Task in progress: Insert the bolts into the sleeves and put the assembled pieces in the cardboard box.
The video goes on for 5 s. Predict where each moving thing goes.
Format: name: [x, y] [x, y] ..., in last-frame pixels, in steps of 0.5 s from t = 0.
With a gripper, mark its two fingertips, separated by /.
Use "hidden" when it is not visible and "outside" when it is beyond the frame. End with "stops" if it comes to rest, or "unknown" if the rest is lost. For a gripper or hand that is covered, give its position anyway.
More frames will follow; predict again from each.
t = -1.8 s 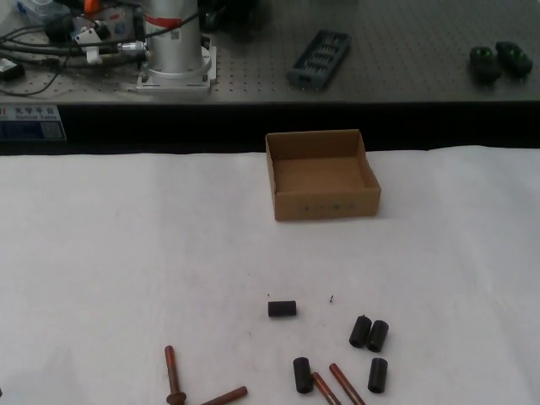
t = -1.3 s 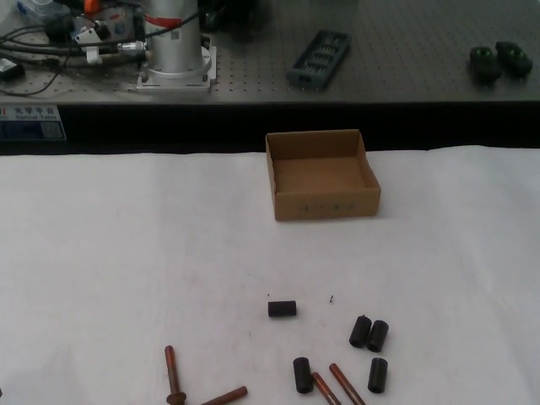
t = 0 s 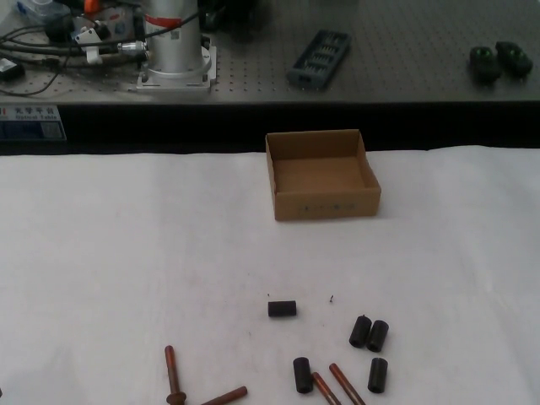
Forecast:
robot's left gripper: outside outside outside outside outside outside outside outside [19, 259]/[23, 259] [51, 277]/[55, 277] [47, 300]/[51, 300]
robot's right gripper: outside outside outside outside outside outside outside outside [508, 203]/[512, 203] [454, 269]/[457, 269] [402, 320]/[405, 319]

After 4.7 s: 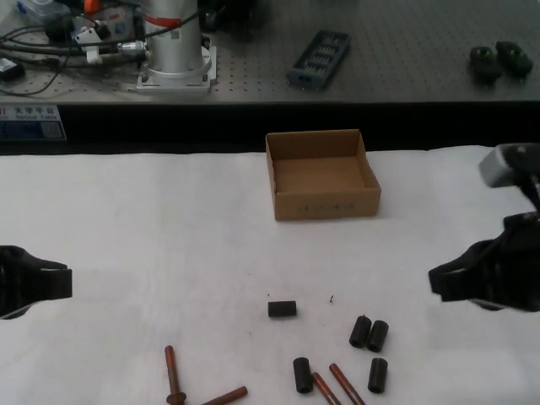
copper-colored flange bolt: [353, 391] [353, 391] [353, 391] [353, 391] [353, 391] [351, 391] [374, 396] [391, 400] hidden hidden hidden
robot's left gripper: [52, 276]/[56, 276] [45, 313]/[49, 313] [42, 332]/[48, 332] [26, 343]/[58, 345] [34, 343]/[55, 345] stops
robot's right gripper: [432, 289]/[435, 288] [388, 333]/[393, 331] [366, 377]/[372, 374] [359, 389]/[367, 385] [353, 397]/[366, 392] outside/[365, 403] outside outside outside outside outside

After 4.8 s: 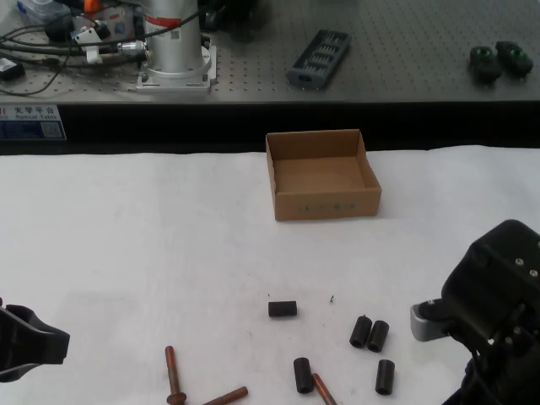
copper-colored flange bolt: hidden hidden hidden [454, 400] [451, 388] [445, 369] [439, 355] [433, 350] [426, 345] [424, 342] [421, 340]
robot's left gripper: [35, 344]/[56, 345] [35, 344]/[56, 346] [35, 345]/[56, 346] [35, 345]/[56, 346] [34, 350]/[55, 352] [33, 352]/[55, 353] [32, 358]/[53, 359] stops
robot's right gripper: outside outside outside outside [483, 399]/[486, 398] [473, 376]/[476, 375] [450, 339]/[453, 339] [438, 341]/[440, 340] [428, 336]/[430, 335] [444, 334]/[447, 334] [435, 336]/[438, 335]

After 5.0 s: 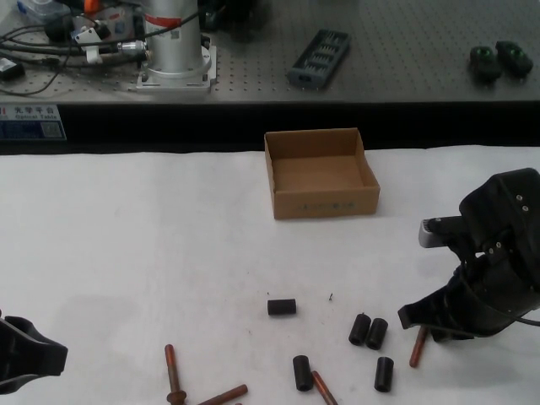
copper-colored flange bolt: [421, 340] [413, 338] [405, 336] [397, 334] stops
robot's right gripper: [435, 336]/[438, 335] [413, 330]/[416, 329] [404, 314]/[406, 313] [402, 305]/[405, 305] [383, 311]/[402, 313] [397, 314]/[415, 316] [396, 317]/[414, 318] [384, 324]/[409, 326] [385, 319]/[406, 320] [388, 330]/[409, 331] [398, 328]/[417, 329]

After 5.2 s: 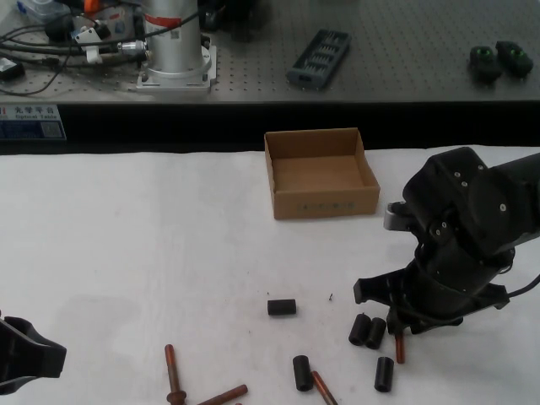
copper-colored flange bolt: [399, 334] [399, 334] [400, 335] [408, 336] [408, 336] [407, 334] [390, 256] [390, 187] [407, 188] [427, 171] [432, 174]
robot's left gripper: [31, 358]/[52, 360] [31, 358]/[52, 360] [31, 358]/[52, 360] [30, 363]/[51, 364] [29, 364]/[51, 366] [29, 364]/[51, 366] [29, 364]/[51, 366] [54, 360]/[73, 365] [126, 351]/[146, 354] [222, 364]/[243, 363] [256, 362]/[277, 358]
robot's right gripper: [395, 326]/[413, 327] [389, 334]/[407, 335] [396, 339]/[414, 338] [406, 340]/[413, 339] [408, 340]/[414, 338] [403, 330]/[409, 328] [386, 254]/[392, 253] [393, 173]/[399, 172] [405, 190]/[411, 189] [427, 164]/[433, 163] [443, 158]/[449, 157]

